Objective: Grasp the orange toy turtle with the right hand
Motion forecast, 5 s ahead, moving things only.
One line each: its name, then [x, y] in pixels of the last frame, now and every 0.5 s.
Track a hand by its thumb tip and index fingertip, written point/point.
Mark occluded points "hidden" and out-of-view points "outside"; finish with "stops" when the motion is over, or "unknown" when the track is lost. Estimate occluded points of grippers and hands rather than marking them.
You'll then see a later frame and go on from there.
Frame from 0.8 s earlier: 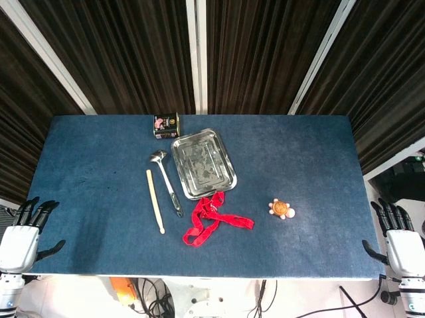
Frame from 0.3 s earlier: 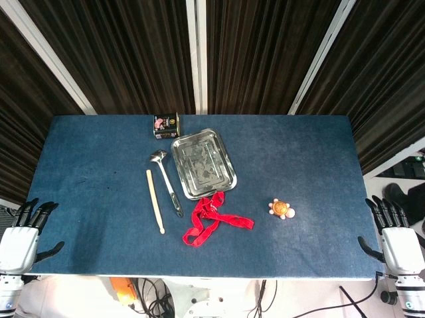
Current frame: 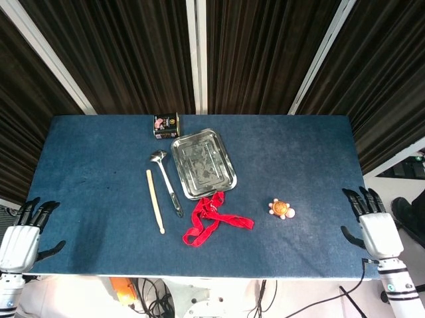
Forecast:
right hand: [341, 227]/[343, 189] [293, 218]/[281, 185] [280, 217]/[270, 190] [282, 215]/[275, 199] [280, 213]/[274, 198] [284, 215]/[279, 199] [283, 215]/[276, 198] [282, 212]/[277, 196] stops

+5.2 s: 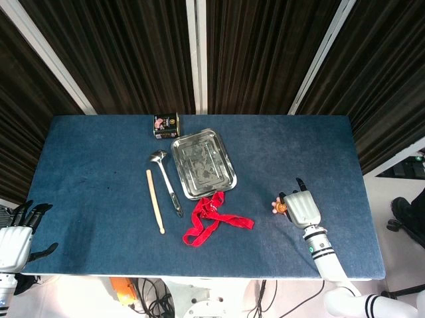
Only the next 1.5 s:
right hand: [286, 212]/[280, 196] [288, 216]/[279, 183] [283, 212]/[278, 196] [282, 215]/[275, 194]

